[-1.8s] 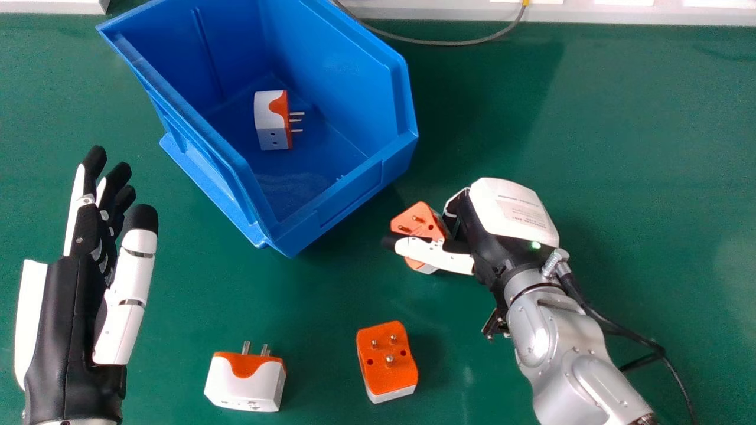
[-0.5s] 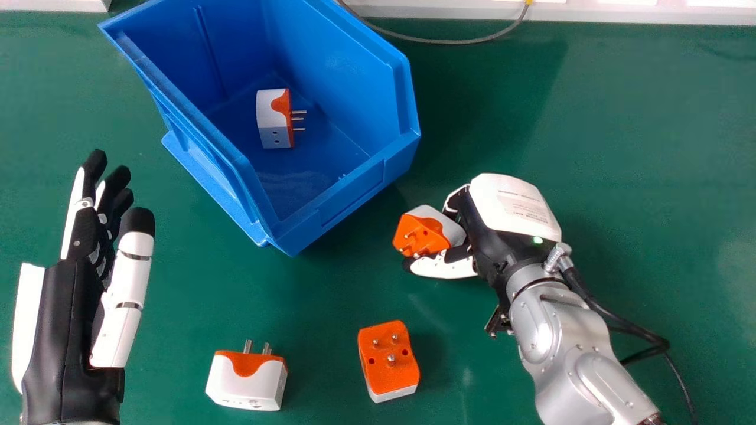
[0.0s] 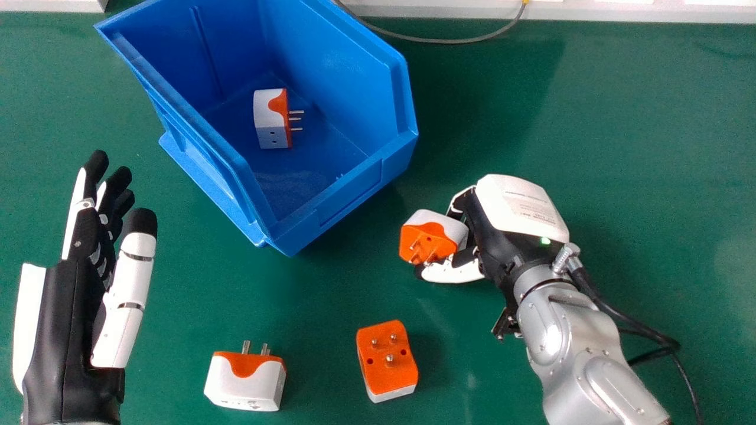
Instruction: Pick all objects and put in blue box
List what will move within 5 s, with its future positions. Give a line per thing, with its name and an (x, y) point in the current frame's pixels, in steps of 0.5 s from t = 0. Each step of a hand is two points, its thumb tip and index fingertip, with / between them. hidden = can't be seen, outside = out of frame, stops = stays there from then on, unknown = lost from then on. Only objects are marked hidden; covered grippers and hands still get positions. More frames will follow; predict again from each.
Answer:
orange and white plug adapter: (432, 237) (436, 238) (443, 242) (452, 238) (455, 225) (437, 200) (398, 174) (351, 154) (322, 132) (297, 110) (278, 97)
left robot hand: (143, 214)/(99, 155) (144, 209)/(97, 149) (145, 211)/(100, 149) (143, 209)/(97, 148) (140, 206)/(96, 144) (139, 200)/(98, 136) (139, 198)/(99, 133) (141, 198)/(100, 134) (145, 199)/(103, 136) (149, 199)/(106, 137) (153, 200)/(109, 139)
right robot hand: (418, 272)/(448, 227) (423, 274)/(452, 227) (435, 281)/(460, 227) (447, 278)/(469, 218) (450, 267)/(472, 202) (431, 245)/(455, 176) (393, 221)/(415, 150) (349, 200)/(367, 129) (322, 176)/(339, 110) (300, 150)/(315, 91) (285, 135)/(296, 80)

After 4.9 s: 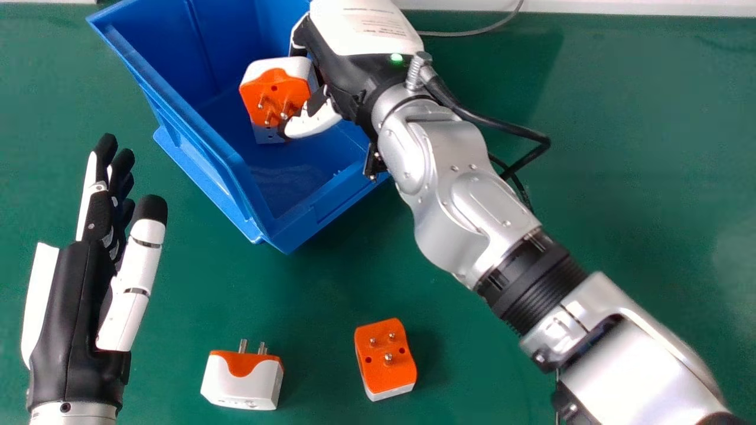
orange and white plug adapter: (278, 92) (281, 117) (293, 142) (303, 153) stops
left robot hand: (152, 199)/(109, 138) (156, 204)/(112, 143) (161, 208)/(118, 149) (162, 209)/(118, 149) (162, 206)/(117, 146) (164, 201)/(118, 141) (167, 200)/(124, 142) (165, 206)/(122, 148) (163, 216)/(118, 158) (163, 226)/(121, 168) (165, 238)/(130, 177)
right robot hand: (282, 130)/(295, 76) (295, 153)/(299, 97) (308, 172)/(306, 116) (313, 166)/(311, 118) (307, 157)/(309, 111) (297, 146)/(305, 97) (272, 127)/(295, 65) (286, 152)/(305, 79) (311, 200)/(319, 99) (332, 259)/(336, 135) (349, 324)/(354, 180)

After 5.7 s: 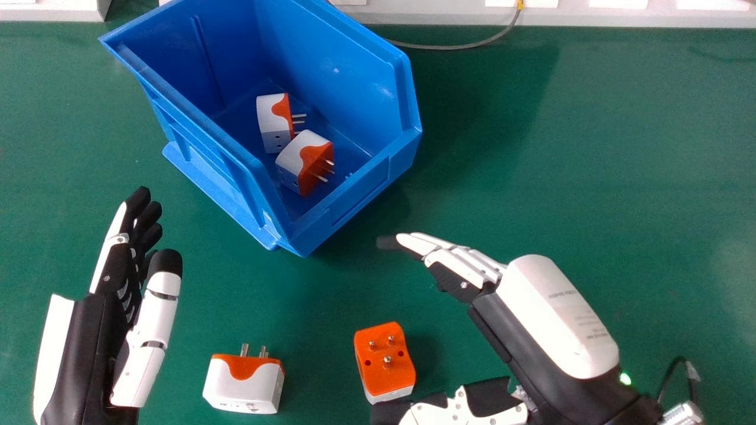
left robot hand: (168, 254)/(143, 191) (168, 249)/(138, 184) (168, 245)/(134, 179) (170, 242)/(132, 177) (169, 237)/(131, 174) (165, 232)/(129, 170) (161, 228)/(127, 166) (161, 227)/(125, 167) (161, 226)/(122, 167) stops
right robot hand: (373, 416)/(380, 243) (384, 416)/(377, 254) (390, 417)/(372, 267) (390, 419)/(367, 281) (393, 424)/(365, 312) (391, 423)/(364, 307) (388, 421)/(364, 303) (386, 410)/(360, 297) (385, 406)/(357, 292) (391, 417)/(360, 301) (399, 423)/(364, 310)

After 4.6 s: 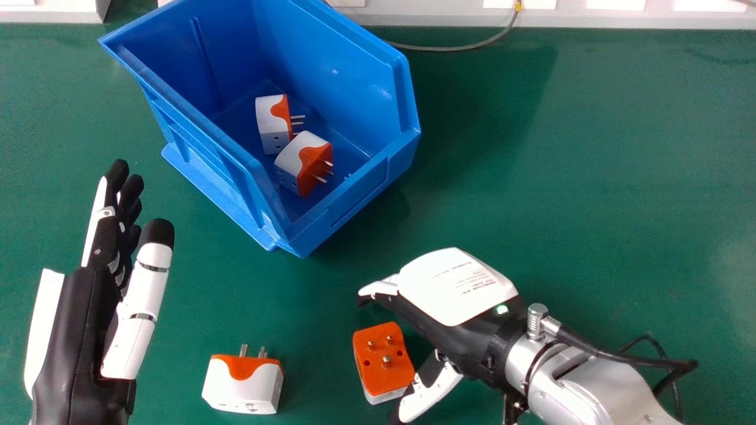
orange and white plug adapter: (386, 361) (386, 361) (386, 361) (386, 361) (387, 364) (389, 368) (390, 371) (393, 365) (397, 355) (400, 333) (405, 282)
right robot hand: (392, 420)/(360, 303) (401, 424)/(365, 312) (401, 424)/(365, 313) (404, 412)/(372, 318) (410, 405)/(378, 325) (414, 410)/(381, 328) (416, 413)/(383, 331) (417, 408)/(386, 325) (419, 399)/(391, 314) (421, 380)/(394, 292) (423, 331)/(398, 239)

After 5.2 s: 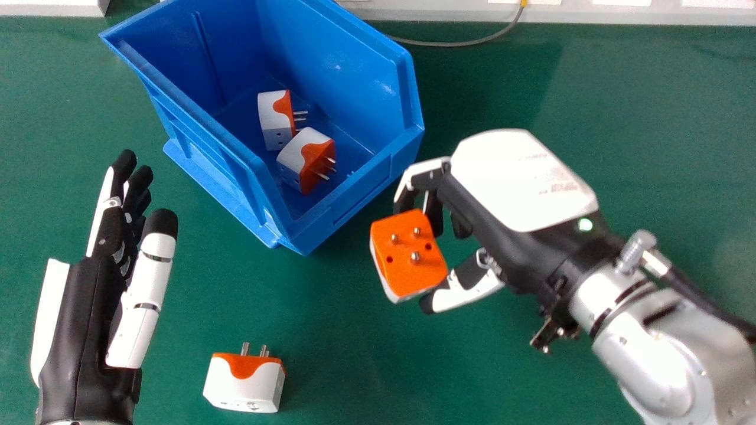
orange and white plug adapter: (408, 256) (400, 192) (348, 137) (324, 125) (300, 113) (286, 107) (295, 119) (298, 113) stops
right robot hand: (424, 306)/(400, 212) (418, 244)/(393, 146) (369, 189)/(343, 90) (347, 174)/(320, 82) (326, 159)/(297, 75) (314, 149)/(282, 72) (324, 157)/(291, 83) (326, 150)/(293, 73) (328, 153)/(291, 54) (325, 156)/(288, 40) (318, 150)/(280, 28)

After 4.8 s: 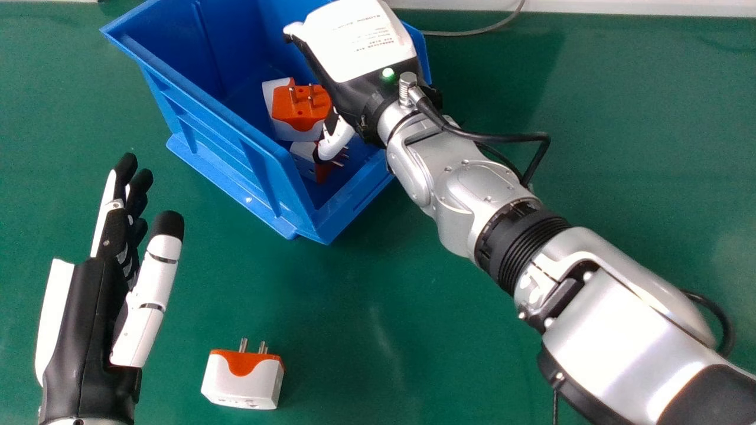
left robot hand: (170, 216)/(129, 157) (175, 214)/(134, 155) (184, 207)/(143, 144) (188, 204)/(143, 143) (168, 222)/(121, 161) (146, 230)/(99, 166) (142, 234)/(93, 168) (146, 235)/(94, 169) (146, 234)/(93, 168) (144, 233)/(93, 168) (140, 231)/(93, 168)
right robot hand: (319, 157)/(287, 37) (318, 141)/(270, 14) (314, 97)/(267, 0) (338, 114)/(289, 0) (365, 198)/(310, 17) (365, 356)/(317, 186) (366, 423)/(312, 288) (332, 424)/(292, 312) (274, 418)/(260, 303) (259, 419)/(236, 306) (270, 424)/(213, 313)

